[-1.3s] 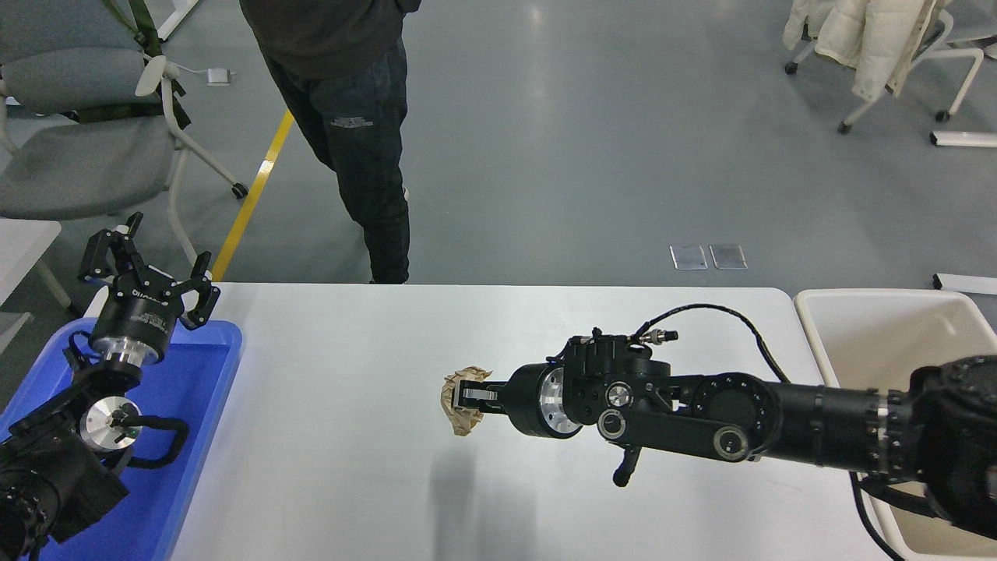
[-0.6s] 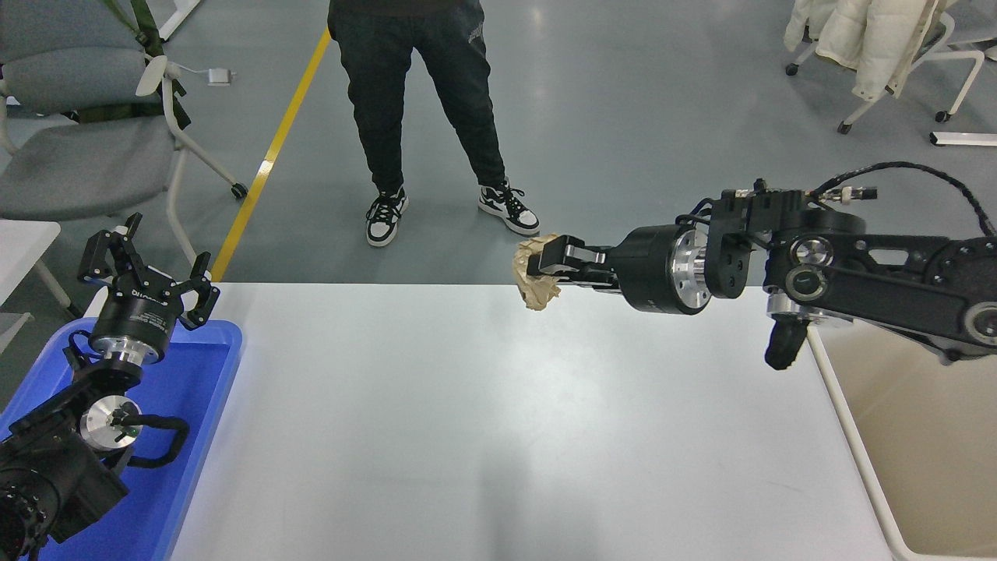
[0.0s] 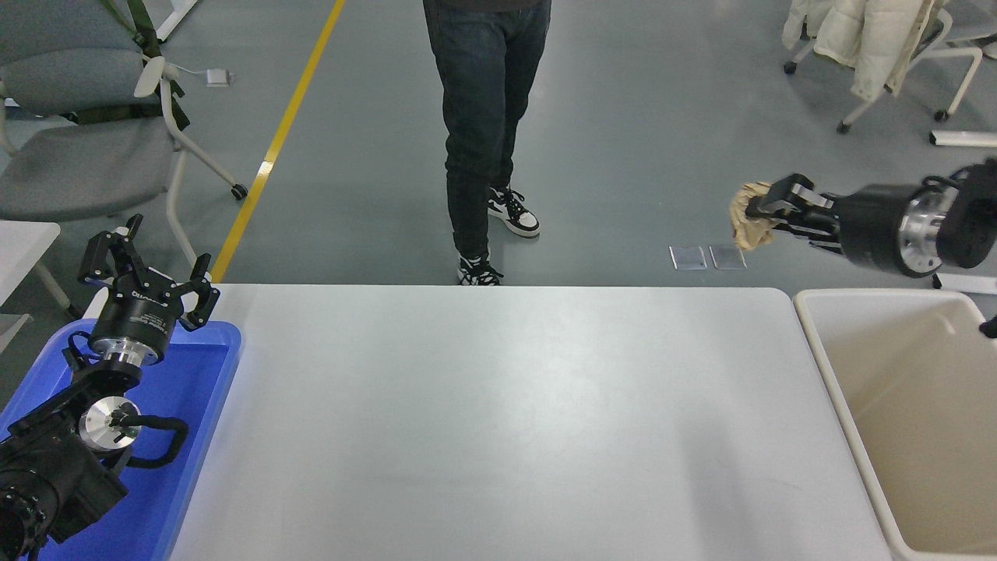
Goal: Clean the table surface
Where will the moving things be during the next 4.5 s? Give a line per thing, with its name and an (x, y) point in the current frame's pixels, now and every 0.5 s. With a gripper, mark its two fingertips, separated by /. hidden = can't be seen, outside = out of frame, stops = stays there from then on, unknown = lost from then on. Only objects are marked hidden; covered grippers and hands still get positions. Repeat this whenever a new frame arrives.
crumpled brown paper ball: (752, 217) (924, 212) hidden hidden (958, 424) (949, 424) (955, 421) hidden hidden hidden
robot's right gripper: (752, 206)/(752, 206) (952, 203)/(952, 203) outside outside (962, 416)/(962, 416) (931, 391)/(973, 447) (942, 379)/(982, 435) (950, 353)/(971, 412) (940, 270)/(902, 323) (903, 232)/(840, 273)

